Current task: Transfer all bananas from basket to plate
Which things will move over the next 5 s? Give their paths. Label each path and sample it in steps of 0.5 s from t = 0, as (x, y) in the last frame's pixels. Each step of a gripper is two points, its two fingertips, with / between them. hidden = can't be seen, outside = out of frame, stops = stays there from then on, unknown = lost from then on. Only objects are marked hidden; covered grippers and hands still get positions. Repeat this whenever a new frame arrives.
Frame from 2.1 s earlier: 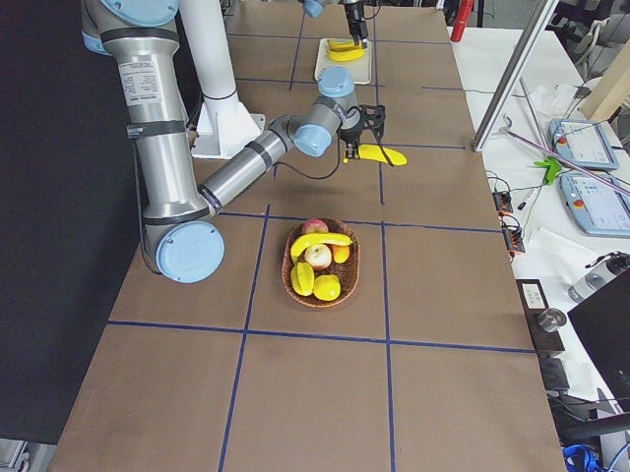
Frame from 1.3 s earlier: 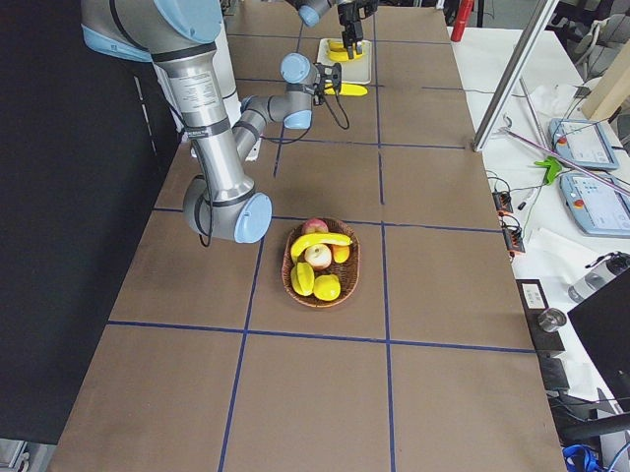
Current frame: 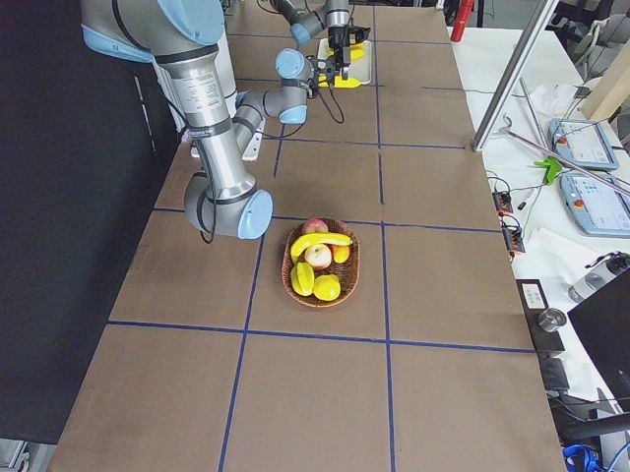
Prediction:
yellow banana: (341, 83) (343, 80) (346, 77) (348, 71) (350, 61) (350, 57) (350, 60) (349, 62) stops
robot's left gripper: (336, 86)/(344, 83) (337, 91)/(341, 89) (342, 88)/(345, 87) (353, 81)/(356, 81) (357, 64)/(359, 66) (351, 58)/(353, 61) (351, 57)/(354, 62) stops
robot's right gripper: (317, 78)/(318, 87) (317, 76)/(317, 86) (315, 66)/(316, 90) (325, 75)/(324, 100) (336, 101)/(337, 123) (344, 109)/(345, 130) (349, 108)/(350, 130) (354, 117)/(354, 140) (341, 166)/(343, 187) (322, 197)/(327, 217) (308, 215)/(316, 232)

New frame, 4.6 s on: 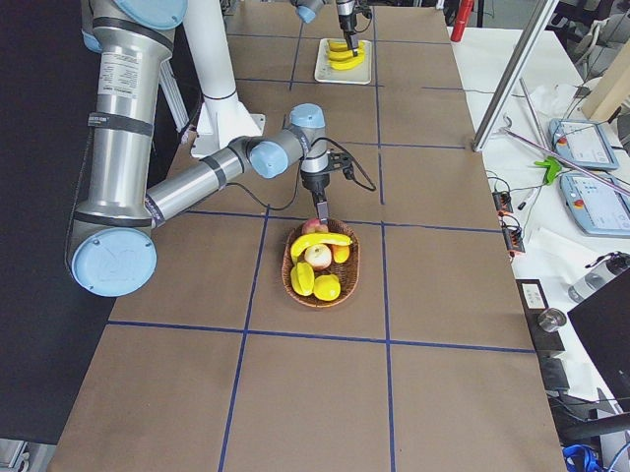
yellow banana: (319, 241) (319, 241) (319, 241) (319, 241) (319, 241) (322, 233) (329, 217) (336, 201) (337, 168) (335, 129) (333, 95)
robot's left gripper: (348, 52)/(353, 59) (348, 53)/(353, 60) (348, 54)/(353, 60) (348, 54)/(353, 60) (348, 54)/(353, 60) (348, 54)/(353, 60) (348, 54)/(353, 61) (349, 55)/(354, 61) (351, 62)/(357, 66) (355, 65)/(364, 64) (347, 73)/(356, 68)
robot's right gripper: (318, 203)/(324, 223) (305, 217)/(314, 234) (299, 224)/(310, 239) (298, 232)/(309, 248) (298, 238)/(308, 254) (301, 243)/(306, 250) (305, 239)/(310, 246) (315, 206)/(318, 216) (336, 138)/(337, 148) (326, 100)/(326, 111) (307, 84)/(308, 95)

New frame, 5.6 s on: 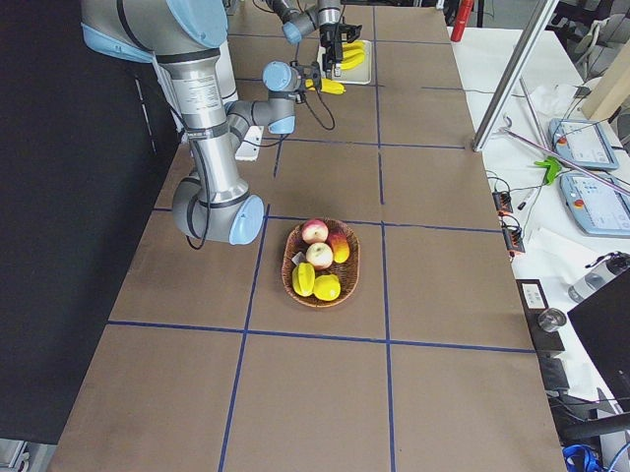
yellow banana: (326, 87) (326, 86) (326, 86) (332, 83) (344, 78) (359, 65) hidden hidden (340, 72) stops
robot's left gripper: (329, 85)/(336, 80) (322, 92)/(329, 87) (323, 93)/(326, 91) (327, 91)/(329, 90) (346, 86)/(349, 85) (362, 71)/(365, 71) (349, 67)/(352, 69) (343, 69)/(346, 73) (345, 56)/(349, 66) (356, 22)/(357, 31) outside/(351, 3)
robot's right gripper: (303, 80)/(305, 91) (303, 79)/(305, 90) (303, 77)/(305, 88) (302, 68)/(306, 92) (305, 71)/(308, 96) (327, 88)/(327, 113) (347, 115)/(350, 138) (362, 135)/(368, 157) (375, 157)/(384, 180) (378, 212)/(390, 239) (365, 258)/(372, 291)

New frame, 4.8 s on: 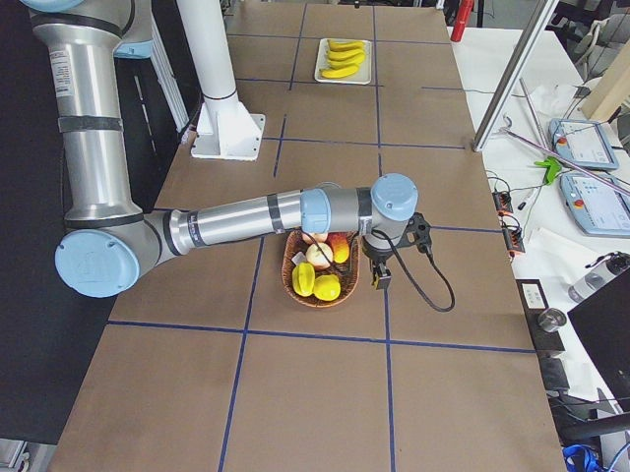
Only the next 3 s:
robot's left gripper: (357, 3)/(355, 13) outside stops
robot's right gripper: (367, 247)/(376, 278) (362, 266)/(369, 300) (357, 288)/(360, 324) (347, 313)/(347, 350) (339, 319)/(339, 356) (346, 310)/(344, 348) (347, 310)/(345, 348)

